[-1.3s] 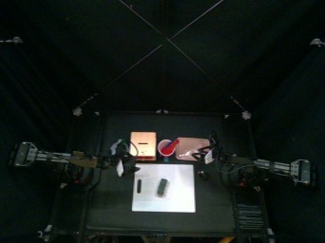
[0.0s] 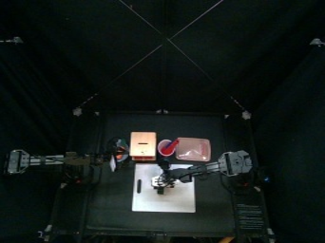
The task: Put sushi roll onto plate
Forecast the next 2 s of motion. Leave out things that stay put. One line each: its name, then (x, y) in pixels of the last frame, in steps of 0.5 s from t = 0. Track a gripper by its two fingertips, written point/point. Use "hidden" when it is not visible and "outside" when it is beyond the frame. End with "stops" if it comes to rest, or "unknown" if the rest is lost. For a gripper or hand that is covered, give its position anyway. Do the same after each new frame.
dark green sushi roll: (162, 187) (163, 188) (174, 176) (190, 156) (192, 150)
right gripper: (156, 189)/(171, 188) (159, 190)/(169, 189) (171, 178)/(178, 177) (186, 157)/(194, 157) (188, 151)/(196, 151)

